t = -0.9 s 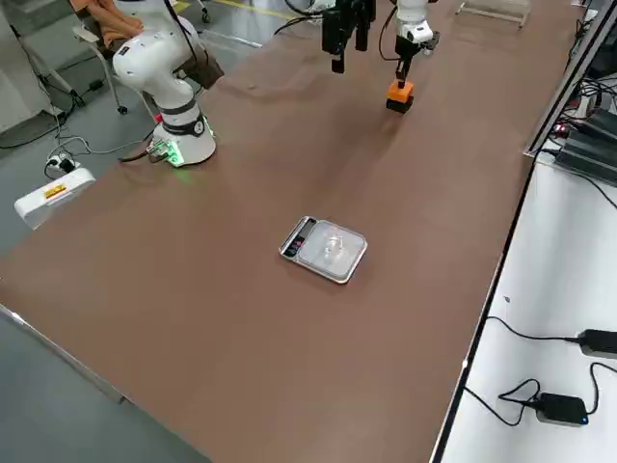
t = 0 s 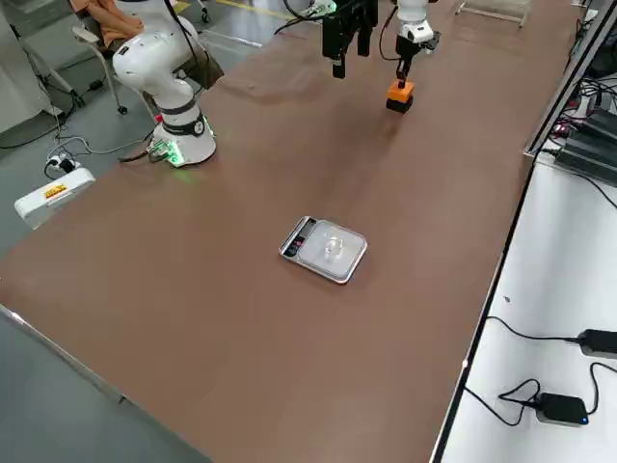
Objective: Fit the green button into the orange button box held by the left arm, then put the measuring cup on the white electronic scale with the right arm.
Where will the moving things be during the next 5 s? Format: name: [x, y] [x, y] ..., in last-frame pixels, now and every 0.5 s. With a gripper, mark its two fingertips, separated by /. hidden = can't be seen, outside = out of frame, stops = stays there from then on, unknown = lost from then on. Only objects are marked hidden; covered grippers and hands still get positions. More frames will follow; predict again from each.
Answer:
robot's left gripper: [402, 85]/[402, 85] [404, 85]/[404, 85] [404, 85]/[404, 85] [405, 85]/[405, 84] [405, 84]/[405, 84] [407, 83]/[407, 83] [429, 56]/[430, 55] [458, 14]/[455, 5] outside outside outside

